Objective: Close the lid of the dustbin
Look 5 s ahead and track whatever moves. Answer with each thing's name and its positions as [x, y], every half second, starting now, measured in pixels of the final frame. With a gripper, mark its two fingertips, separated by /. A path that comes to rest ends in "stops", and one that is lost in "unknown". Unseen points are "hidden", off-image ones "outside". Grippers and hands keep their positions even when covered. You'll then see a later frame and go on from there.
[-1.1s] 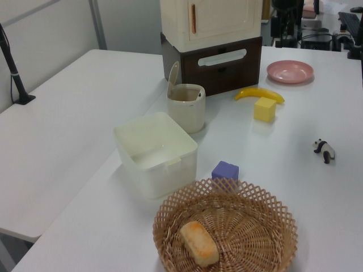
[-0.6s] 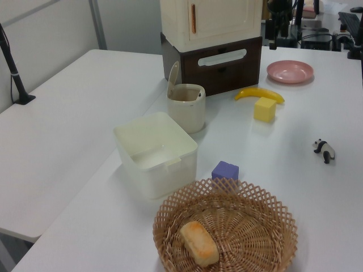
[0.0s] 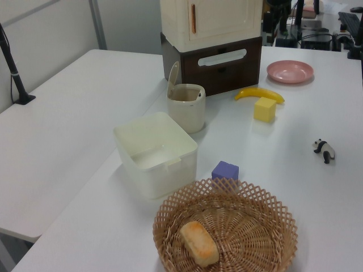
cream dustbin lid: [173, 79] [173, 79] [173, 79] [173, 79] [173, 79] [173, 79] [174, 79] [181, 85] [186, 92] stops
gripper: [283, 31]/[271, 43] [277, 37]/[266, 47] [272, 42]/[262, 52] [271, 44]/[263, 52] [229, 43]/[228, 44] [173, 40]/[172, 40] [168, 54]/[167, 55] [182, 79]/[181, 80] [191, 92]/[190, 93] [192, 88]/[190, 90] [233, 55]/[228, 61]

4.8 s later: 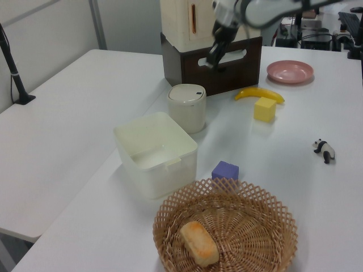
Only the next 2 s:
gripper: [216, 68]/[211, 71] [269, 39]/[265, 48] [282, 34]/[278, 43] [279, 39]/[276, 47] unknown

